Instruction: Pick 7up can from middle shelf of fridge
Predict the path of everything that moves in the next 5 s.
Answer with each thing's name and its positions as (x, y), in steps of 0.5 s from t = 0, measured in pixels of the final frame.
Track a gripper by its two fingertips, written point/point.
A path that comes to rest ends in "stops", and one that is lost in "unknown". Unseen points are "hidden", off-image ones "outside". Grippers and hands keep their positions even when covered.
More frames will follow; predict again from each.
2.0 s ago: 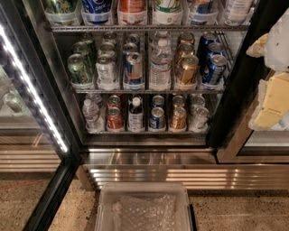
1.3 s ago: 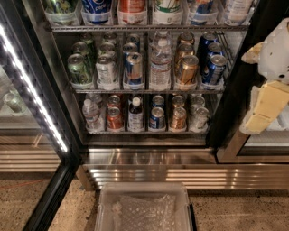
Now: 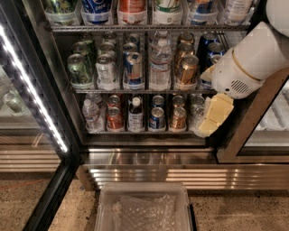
robot gripper: (199, 134)/(201, 77) (177, 134)/(185, 81) (165, 129)/(175, 78) (145, 128)/(159, 79) (123, 123)/(138, 75) (122, 120)/(135, 78) (121, 112)/(127, 88) (114, 117)/(123, 82) (109, 117)/(120, 79) (105, 116)/(117, 77) (102, 112)/(115, 74)

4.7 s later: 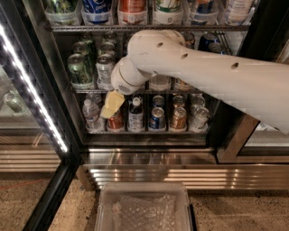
silver 7up can: (107, 70) (105, 70) (105, 70) (105, 70) (106, 70) (105, 70) (101, 70) (99, 70) stops
robot gripper: (103, 116)/(116, 77) (101, 110)/(115, 73) (100, 104)/(115, 71) (100, 99)/(115, 70) (99, 100)/(115, 70) (95, 99)/(113, 69) (91, 97)/(110, 67) (90, 94)/(107, 66) (91, 90)/(106, 67) (91, 86)/(105, 67) (92, 83)/(104, 67)

